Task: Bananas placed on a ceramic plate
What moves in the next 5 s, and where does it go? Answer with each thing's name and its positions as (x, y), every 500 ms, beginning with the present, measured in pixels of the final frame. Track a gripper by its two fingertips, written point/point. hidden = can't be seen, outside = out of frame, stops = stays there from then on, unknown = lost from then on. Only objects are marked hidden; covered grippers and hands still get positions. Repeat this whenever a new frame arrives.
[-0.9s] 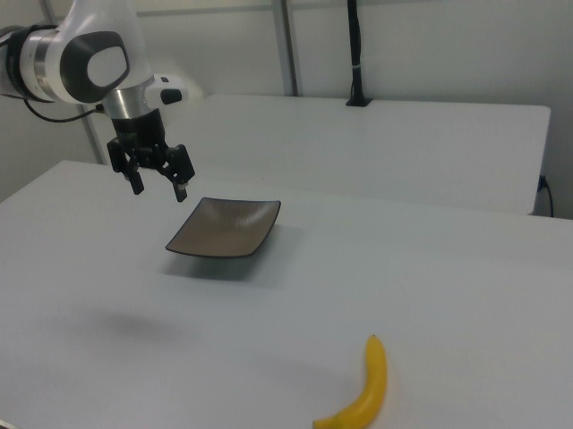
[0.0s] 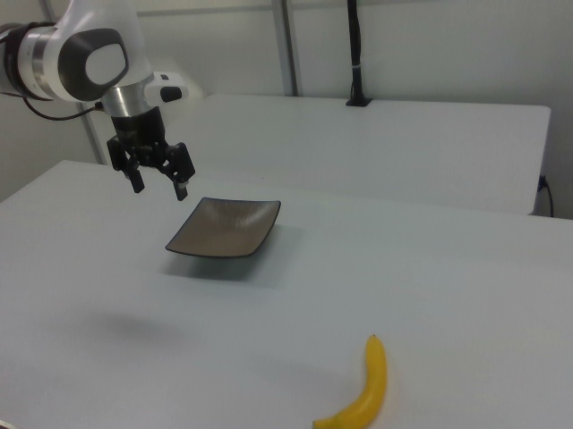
gripper: (181, 197)/(142, 190) (181, 197)/(142, 190) (181, 197)/(142, 190) (185, 197)/(146, 190) (191, 195)/(151, 188) (218, 210)/(179, 203) (268, 243)/(227, 237) (315, 276)/(271, 268) (360, 317)/(311, 308) (388, 367)/(337, 358) (398, 402)/(356, 394)

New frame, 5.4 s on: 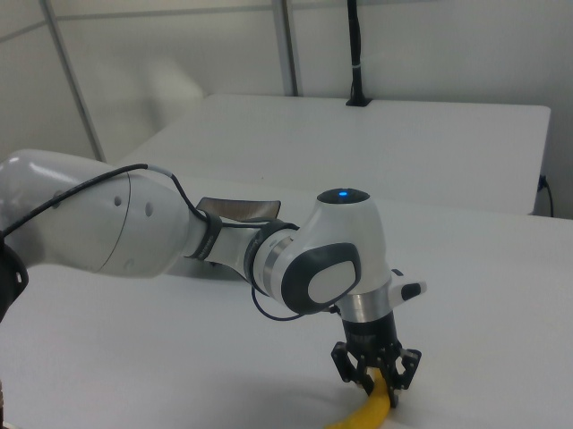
yellow banana: (374, 400) (354, 355) (330, 312) (295, 276) (259, 239) (233, 215) (234, 222) (235, 229) stops
gripper: (393, 401)/(375, 398) (388, 380)/(370, 377) (345, 308)/(330, 304) (294, 258)/(282, 252) (248, 226)/(238, 220) (243, 222)/(227, 209) (248, 217)/(221, 196) (227, 217)/(194, 203) (201, 215)/(160, 209) (188, 201)/(143, 195) (194, 195)/(150, 188)

